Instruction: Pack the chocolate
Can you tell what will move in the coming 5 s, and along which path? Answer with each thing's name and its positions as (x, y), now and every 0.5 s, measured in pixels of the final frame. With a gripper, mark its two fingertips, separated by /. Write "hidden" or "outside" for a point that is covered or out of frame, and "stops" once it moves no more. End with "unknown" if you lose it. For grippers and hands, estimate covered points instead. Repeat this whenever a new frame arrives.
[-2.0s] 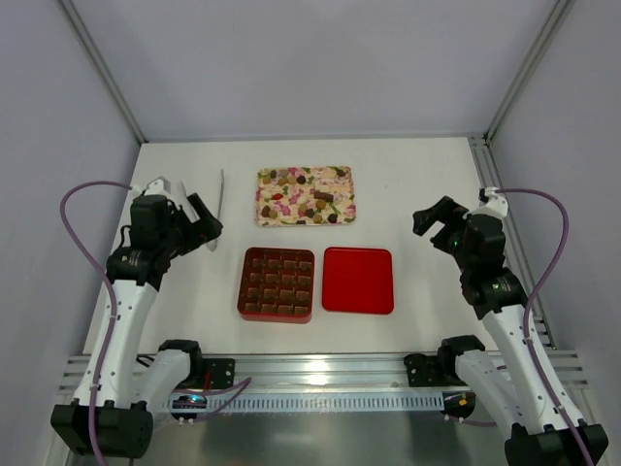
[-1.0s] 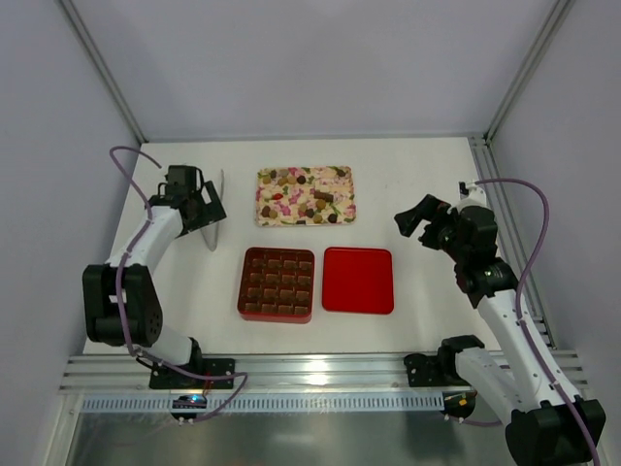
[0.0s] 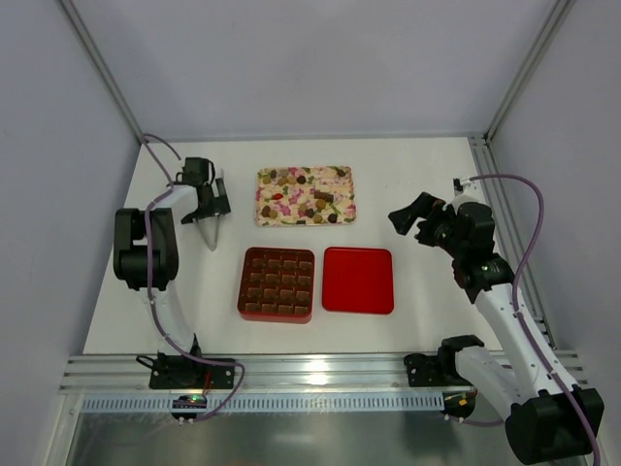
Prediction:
metal tongs: (207, 212) (209, 211) (211, 211) (213, 211) (213, 212) (208, 194) (210, 188) (244, 188) (278, 197) (288, 204) (292, 209)
robot's left gripper: (194, 221)/(223, 213) (202, 219)/(225, 211) (199, 223)/(226, 214) (202, 221)/(228, 215) (208, 220)/(223, 216) (204, 211)/(220, 208) (206, 206)/(223, 203) (240, 196)/(255, 195) (278, 206)/(292, 206) (286, 213)/(299, 214) (288, 217)/(300, 218)

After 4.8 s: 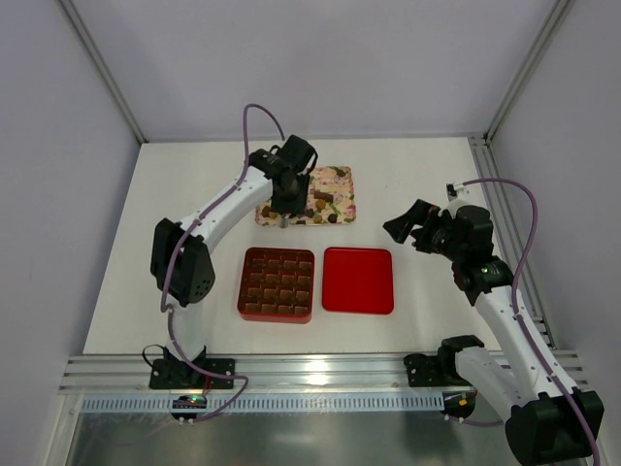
metal tongs: (291, 207) (292, 211) (293, 215) (293, 217) (293, 213) (286, 203) (259, 228) (237, 258) (238, 268) (240, 273) (242, 267)
tan square chocolate: hidden hidden hidden hidden hidden hidden hidden (250, 239) (251, 250) (253, 258) (257, 260)
robot's left gripper: (287, 215)/(300, 216) (288, 217)/(300, 218) (289, 220)/(301, 221) (289, 222)/(298, 223) (291, 215)/(299, 216) (287, 209)/(295, 210) (259, 227)/(267, 227) (230, 267)/(239, 267) (234, 276)/(242, 276) stops
robot's right gripper: (386, 224)/(411, 231) (386, 224)/(411, 231) (386, 225)/(410, 233) (385, 227)/(410, 234) (385, 227)/(410, 234) (385, 227)/(409, 234) (383, 229)/(407, 237) (376, 234)/(401, 241) (373, 236)/(398, 242) stops

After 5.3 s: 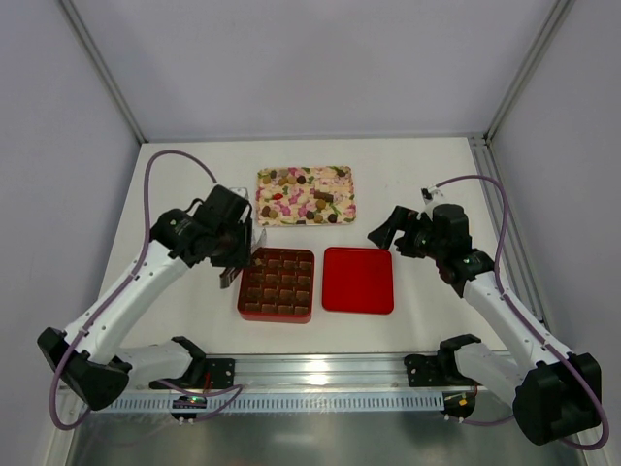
metal tongs: (244, 259) (268, 228) (291, 215) (296, 218) (298, 220) (298, 217) (298, 216) (297, 215) (297, 215) (298, 212) (291, 209)
robot's left gripper: (238, 263)/(250, 263) (271, 225)/(284, 226) (290, 222)/(301, 223) (292, 226)/(303, 227) (296, 224)/(305, 225) (295, 222)/(304, 224) (293, 221)/(303, 223) (292, 219)/(303, 222) (293, 220)/(303, 222) (295, 215)/(303, 217) (291, 214)/(300, 215)

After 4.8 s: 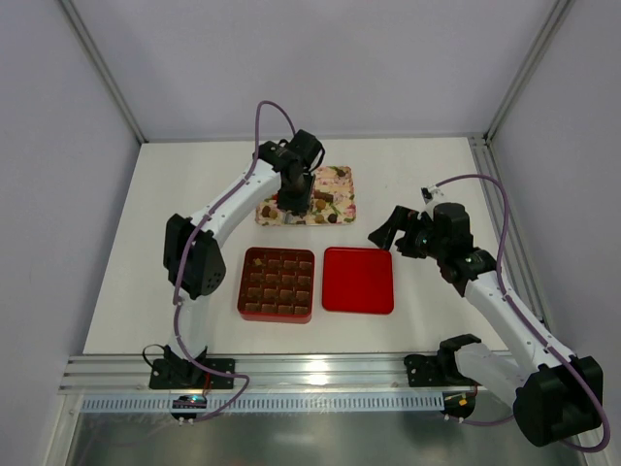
metal tongs: (298, 207) (282, 212) (258, 245) (253, 259) (255, 263) (258, 242) (262, 221) (263, 215) (264, 217) (265, 219) (266, 213)
dark brown chocolate: hidden hidden (271, 235) (271, 245) (272, 256) (273, 259) stops
robot's left gripper: (294, 215)/(302, 216) (278, 217)/(287, 218) (252, 249)/(261, 250) (248, 270)/(257, 271) (248, 271)/(260, 273) (250, 252)/(264, 254) (257, 226)/(270, 227) (260, 223)/(273, 224) (261, 224)/(273, 225) (263, 225)/(273, 226) (265, 219)/(273, 220)

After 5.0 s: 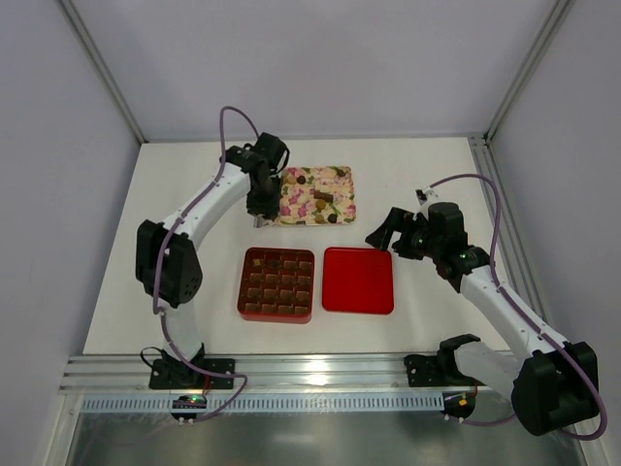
metal tongs: (266, 212) (262, 207) (264, 227) (267, 257) (267, 264) (272, 251) (279, 235) (285, 218) (298, 206) (307, 205) (309, 205)
caramel-brown chocolate: hidden hidden (282, 219) (286, 246) (289, 261) stops
robot's left gripper: (265, 218)/(273, 219) (262, 215)/(271, 216) (261, 228)/(270, 229) (262, 265)/(272, 267) (262, 267)/(273, 269) (261, 268)/(274, 269) (262, 269)/(275, 271) (277, 228)/(291, 230) (295, 211)/(308, 213) (301, 213)/(314, 215) (304, 212)/(317, 215)

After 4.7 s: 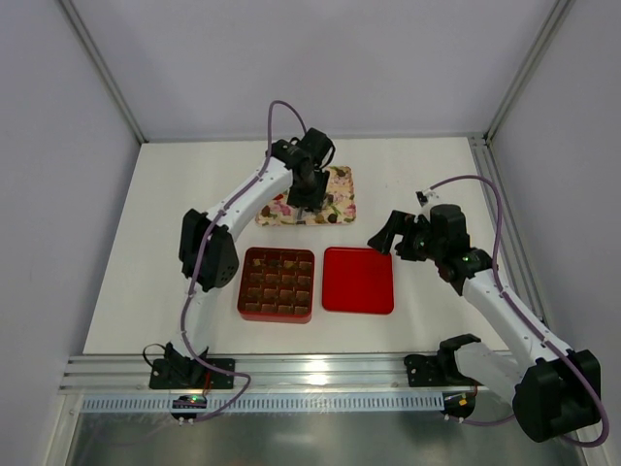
metal tongs: (310, 205) (309, 205) (308, 204) (308, 204) (307, 206) (306, 208) (303, 205) (298, 199) (293, 194) (280, 214) (282, 250)
robot's left gripper: (304, 211)/(317, 213) (304, 212)/(317, 215) (303, 213)/(314, 215) (301, 209)/(311, 212) (298, 210)/(310, 212) (298, 215)/(310, 218) (298, 214)/(307, 216) (297, 210)/(306, 212) (289, 205)/(297, 207) (276, 227)/(285, 229) (278, 254)/(287, 256)

